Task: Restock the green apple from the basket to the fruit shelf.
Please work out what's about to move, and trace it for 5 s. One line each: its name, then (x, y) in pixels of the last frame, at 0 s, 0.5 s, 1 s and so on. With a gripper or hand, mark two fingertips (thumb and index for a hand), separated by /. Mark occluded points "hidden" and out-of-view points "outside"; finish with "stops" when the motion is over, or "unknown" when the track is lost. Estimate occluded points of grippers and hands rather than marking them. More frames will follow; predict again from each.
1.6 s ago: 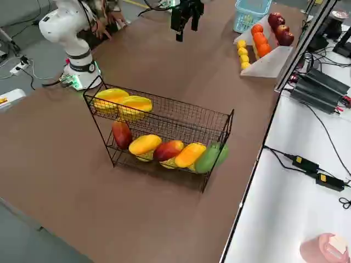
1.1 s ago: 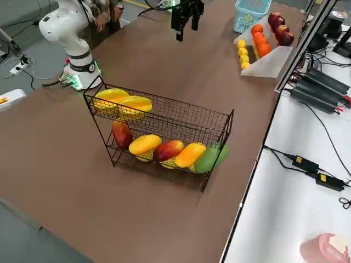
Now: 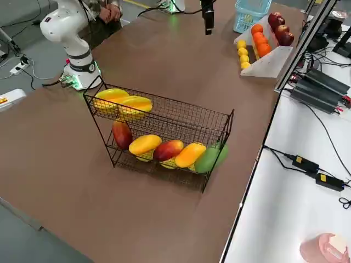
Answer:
robot's left gripper: outside outside (257, 0)/outside (254, 7)/(256, 3) (249, 13)/(251, 9) (248, 17)/(250, 13) (248, 21)/(251, 16) (248, 22)/(250, 17) (250, 16)/(252, 12) outside outside
robot's right gripper: (208, 33)/(205, 17) (221, 23)/(207, 9) (227, 27)/(210, 16) (228, 30)/(210, 21) (228, 19)/(211, 12) (226, 19)/(209, 13) (227, 19)/(210, 13) (226, 22)/(210, 15) (227, 23)/(211, 15) (226, 22)/(210, 14) (222, 19)/(206, 12)

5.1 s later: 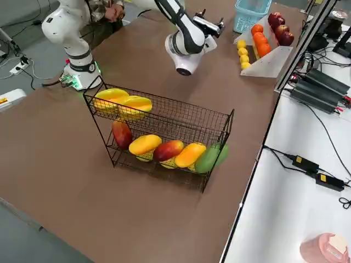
green apple: hidden hidden (234, 10) (219, 14) (216, 16) (213, 17) (214, 22) (216, 35) (217, 48) (211, 53) (197, 47)
hand on the left: (116, 15)/(114, 20) (113, 14)/(110, 20) (109, 13)/(107, 19) (103, 13)/(100, 19) (102, 9)/(100, 14) (102, 4)/(99, 10) outside outside outside outside outside
hand on the right: (115, 13)/(116, 19) (112, 13)/(113, 19) (109, 13)/(109, 20) (103, 11)/(103, 18) (103, 7)/(103, 13) (103, 3)/(104, 8) outside outside (105, 1)/(107, 4) stops
robot's left gripper: outside outside/(251, 4) (240, 5)/(235, 10) (223, 10)/(218, 15) (220, 13)/(214, 17) (219, 15)/(213, 18) (224, 11)/(219, 15) outside outside outside outside
robot's right gripper: (221, 18)/(205, 11) (220, 19)/(204, 13) (219, 28)/(203, 22) (220, 24)/(205, 18) (220, 22)/(205, 16) (220, 21)/(206, 15) (219, 21)/(206, 14) (224, 38)/(209, 30) (223, 55)/(209, 44) (215, 59)/(208, 44) (196, 54)/(194, 38)

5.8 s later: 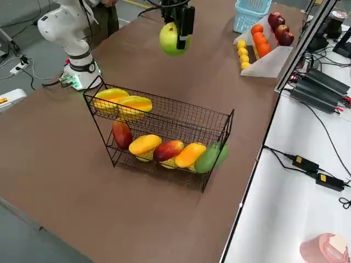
green apple: (175, 39) (168, 65) (164, 86) (163, 99) (165, 109) (171, 114) (178, 119) stops
robot's right gripper: (180, 47)/(169, 36) (176, 84)/(161, 71) (172, 97)/(159, 83) (172, 104)/(159, 89) (173, 104)/(159, 87) (179, 99)/(167, 82) (190, 90)/(187, 73) (191, 60)/(199, 47) (179, 37)/(191, 26) (174, 31)/(181, 20) (172, 23)/(182, 13)

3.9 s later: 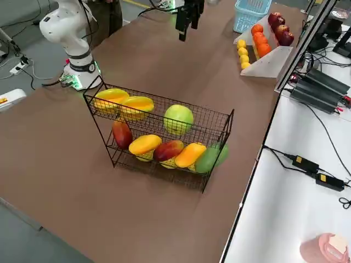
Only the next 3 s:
robot's right gripper: (182, 39)/(193, 28) (175, 31)/(182, 21) (172, 24)/(182, 14) (168, 27)/(180, 18) (178, 43)/(189, 32) (180, 41)/(190, 31) (179, 40)/(190, 29)

